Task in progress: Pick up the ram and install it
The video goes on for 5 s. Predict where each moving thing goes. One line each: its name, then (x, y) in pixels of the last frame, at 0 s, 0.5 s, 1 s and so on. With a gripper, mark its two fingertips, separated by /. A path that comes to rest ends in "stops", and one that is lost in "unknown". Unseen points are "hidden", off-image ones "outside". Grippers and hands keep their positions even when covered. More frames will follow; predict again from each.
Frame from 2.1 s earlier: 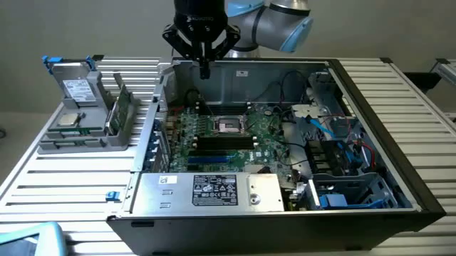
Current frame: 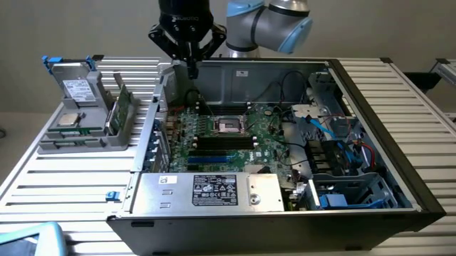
gripper: (196, 76)/(194, 76) (184, 76)/(182, 76) (176, 76)/(173, 76) (166, 76)/(164, 76) (157, 76)/(155, 76) (146, 76)/(144, 76) (134, 75)/(132, 75) (123, 75)/(120, 75) (111, 75)/(109, 75) (99, 74)/(97, 74) (88, 74)/(85, 74)

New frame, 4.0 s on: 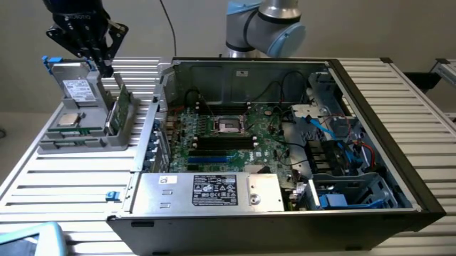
gripper: (111, 75)/(109, 75) (99, 74)/(97, 74) (88, 74)/(85, 74) (80, 72)/(78, 72) (78, 69)/(75, 69) (78, 67)/(76, 67) (78, 67)/(76, 67) (78, 67)/(76, 67) (76, 67)/(73, 67) (71, 67)/(69, 67) (68, 66)/(66, 66)

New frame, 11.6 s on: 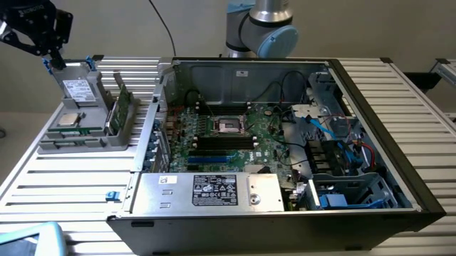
gripper: (61, 67)/(59, 68) (61, 67)/(59, 68) (60, 67)/(58, 68) (60, 67)/(58, 68) (60, 67)/(58, 68) (60, 67)/(58, 68) (61, 66)/(57, 70) (63, 63)/(54, 72) (63, 63)/(51, 74) (62, 66)/(50, 77) (61, 69)/(50, 81)

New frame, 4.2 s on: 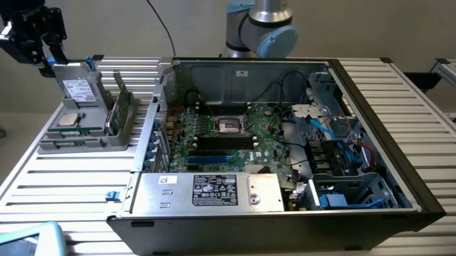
gripper: (62, 64)/(50, 76) (61, 67)/(50, 79) (61, 71)/(50, 83) (61, 75)/(50, 87) (59, 77)/(48, 89) (57, 83)/(47, 95) (59, 87)/(48, 100) (61, 91)/(51, 103) (63, 94)/(53, 107) (64, 97)/(55, 110) (66, 100)/(57, 113)

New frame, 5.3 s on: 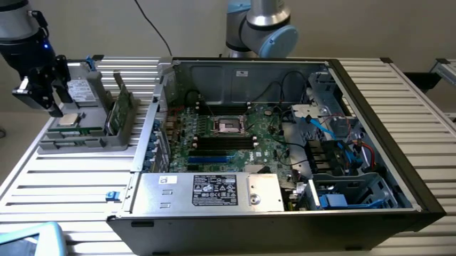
gripper: (67, 103)/(58, 115) (68, 107)/(59, 120) (70, 111)/(61, 124) (72, 114)/(64, 127) (73, 118)/(65, 131) (76, 121)/(67, 135) (78, 124)/(69, 137) (79, 127)/(70, 141) (79, 129)/(71, 143) stops

